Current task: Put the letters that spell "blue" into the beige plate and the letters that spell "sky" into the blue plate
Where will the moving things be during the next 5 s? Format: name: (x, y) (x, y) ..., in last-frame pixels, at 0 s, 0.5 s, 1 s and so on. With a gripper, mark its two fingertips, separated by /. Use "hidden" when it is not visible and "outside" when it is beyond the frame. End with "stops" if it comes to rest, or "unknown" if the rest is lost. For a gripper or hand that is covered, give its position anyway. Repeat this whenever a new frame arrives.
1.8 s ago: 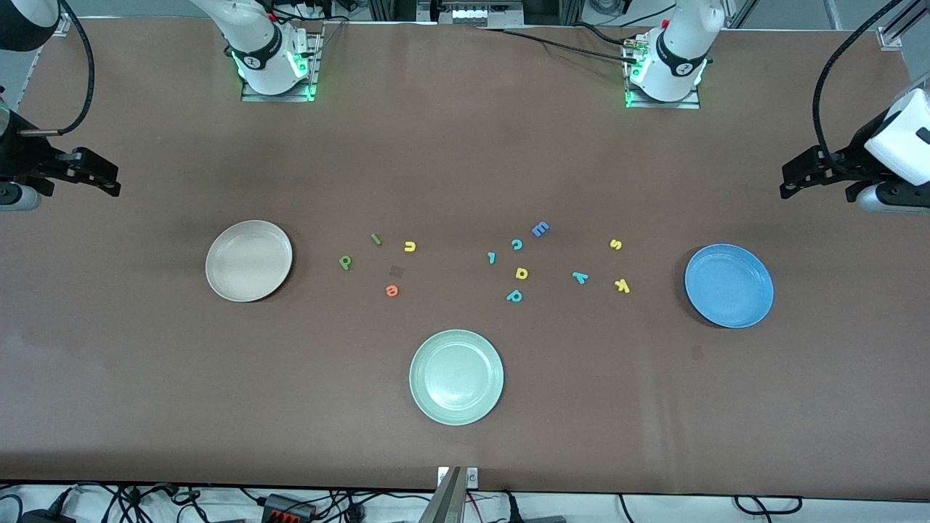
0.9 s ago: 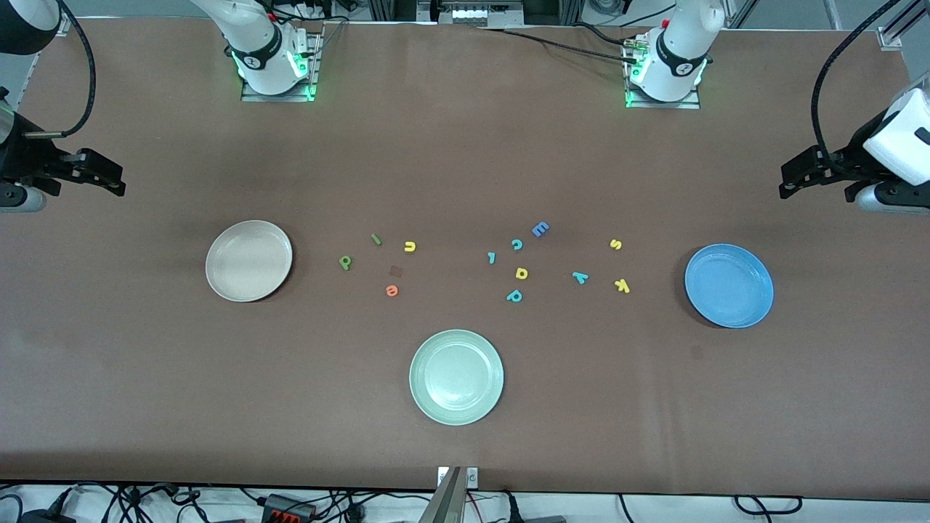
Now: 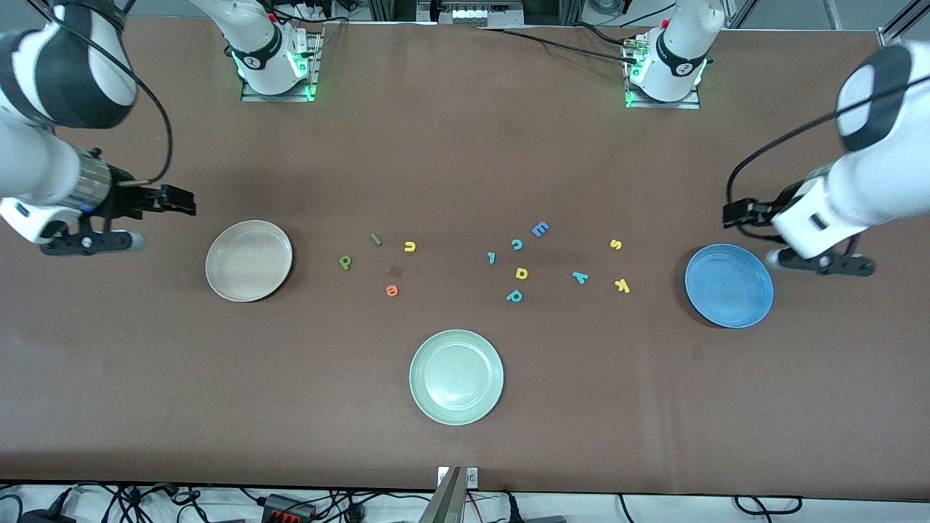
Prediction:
green letter b: (346, 263) (346, 263) (346, 263) (346, 263) hidden hidden hidden hidden hidden (254, 261) (254, 261)
yellow letter k: (622, 286) (622, 286) (622, 286) (622, 286) hidden hidden hidden hidden hidden hidden (718, 288)
robot's left gripper: (727, 223)/(779, 229) (660, 275)/(704, 270) (622, 292)/(659, 284) (611, 292)/(646, 284) (602, 287)/(628, 281) (604, 286)/(624, 281) (609, 286)/(618, 284) (630, 284)/(639, 281) (722, 283)/(732, 282) (690, 283)/(718, 280) (601, 285)/(637, 271)
robot's right gripper: (149, 215)/(197, 211) (233, 243)/(276, 233) (288, 247)/(328, 239) (318, 258)/(354, 247) (329, 264)/(357, 255) (334, 264)/(353, 258) (336, 265)/(352, 260) (334, 269)/(345, 265) (264, 269)/(276, 268) (245, 255)/(259, 255) (278, 249)/(318, 246)

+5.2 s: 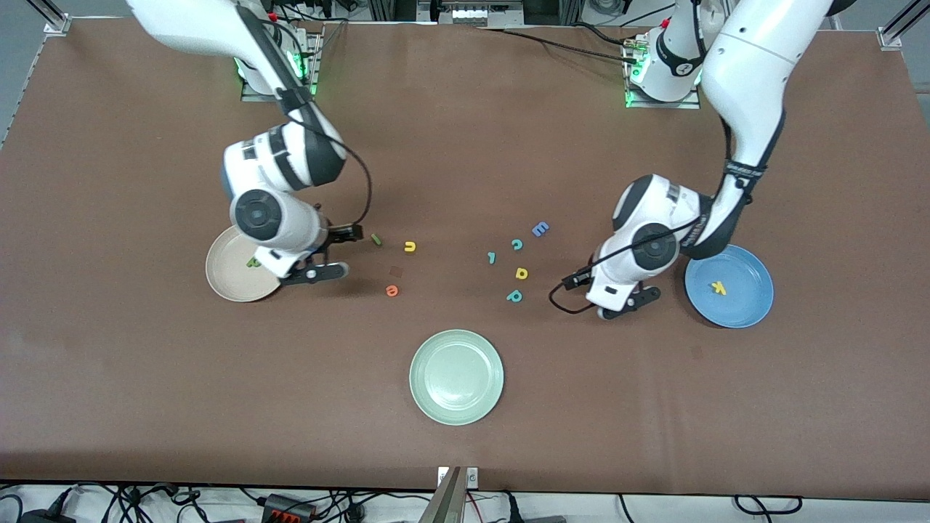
green letter l: (375, 238) hidden hidden hidden hidden hidden hidden hidden hidden (278, 257) (278, 257)
robot's left gripper: (571, 281)/(605, 266) (571, 283)/(595, 272) (571, 281)/(591, 272) (575, 279)/(584, 275) (577, 280)/(585, 276) (632, 282)/(642, 278) (715, 284)/(725, 283) (692, 281)/(722, 278) (652, 259)/(688, 255) (622, 250)/(656, 243) (604, 247)/(639, 244)
robot's right gripper: (318, 243)/(357, 237) (359, 239)/(389, 231) (372, 241)/(392, 234) (370, 241)/(386, 235) (373, 240)/(379, 237) (348, 260)/(352, 259) (271, 261)/(275, 261) (263, 256)/(281, 256) (320, 257)/(360, 255) (370, 250)/(407, 251) (399, 243)/(432, 245)

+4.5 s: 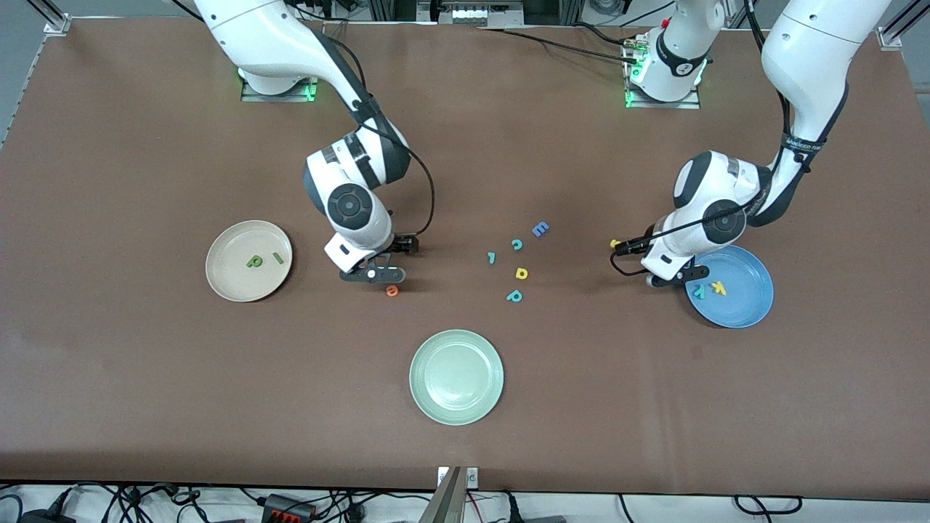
yellow letter s: (616, 244) hidden hidden hidden hidden hidden hidden hidden (705, 261) stops
robot's left gripper: (621, 250)/(656, 243) (605, 247)/(640, 244) (605, 243)/(634, 245) (606, 242)/(621, 244) (607, 242)/(618, 243) (632, 244)/(644, 245) (722, 255)/(734, 257) (714, 257)/(739, 263) (729, 258)/(772, 266) (775, 258)/(829, 266) (808, 226)/(870, 235)
robot's right gripper: (370, 250)/(408, 250) (399, 243)/(431, 245) (404, 245)/(425, 247) (402, 254)/(412, 255) (305, 269)/(316, 271) (246, 248)/(256, 250) (238, 243)/(262, 246) (265, 261)/(305, 262) (340, 279)/(380, 272) (370, 289)/(405, 281) (379, 287)/(404, 280)

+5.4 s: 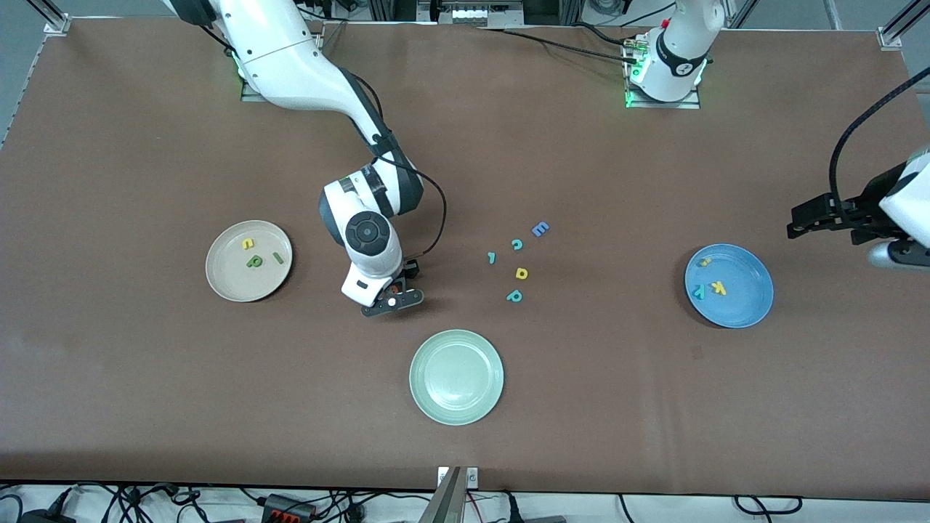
robot's left gripper: (791, 232)/(850, 238) (805, 200)/(867, 203) (791, 201)/(851, 205) (784, 196)/(845, 201) (783, 196)/(844, 201) (782, 196)/(842, 201) stops
robot's right gripper: (381, 287)/(403, 281) (385, 288)/(401, 283) (385, 288)/(400, 284) (385, 289)/(400, 284) (387, 290)/(400, 286) (384, 294)/(395, 291) (330, 297)/(341, 296) (260, 260)/(271, 260) (253, 244)/(265, 244) (224, 240)/(263, 241) (166, 256)/(213, 259)

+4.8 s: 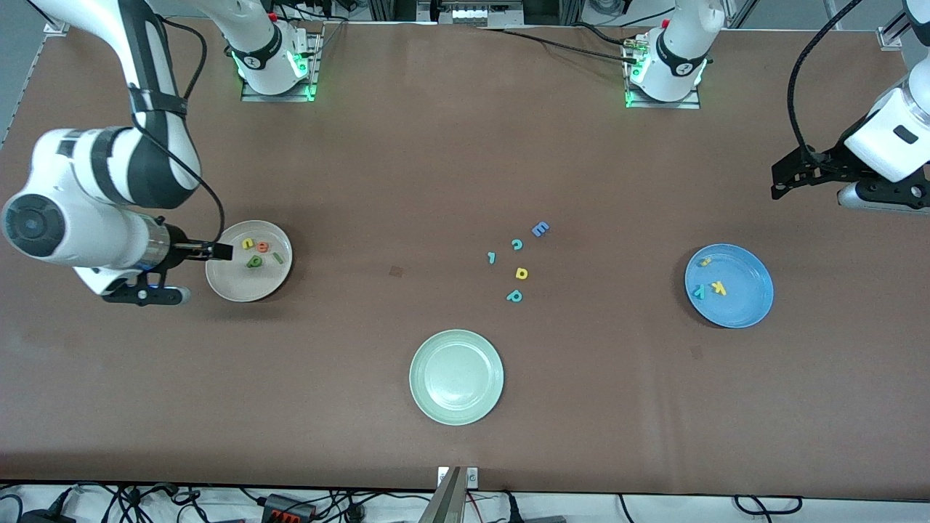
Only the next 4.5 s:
robot's right gripper: (187, 252)/(231, 255) (125, 262)/(175, 267) (48, 250)/(99, 258) (21, 228)/(76, 234) (44, 211)/(98, 216) (63, 198)/(117, 201) (64, 193)/(119, 196) (58, 191)/(114, 193) stops

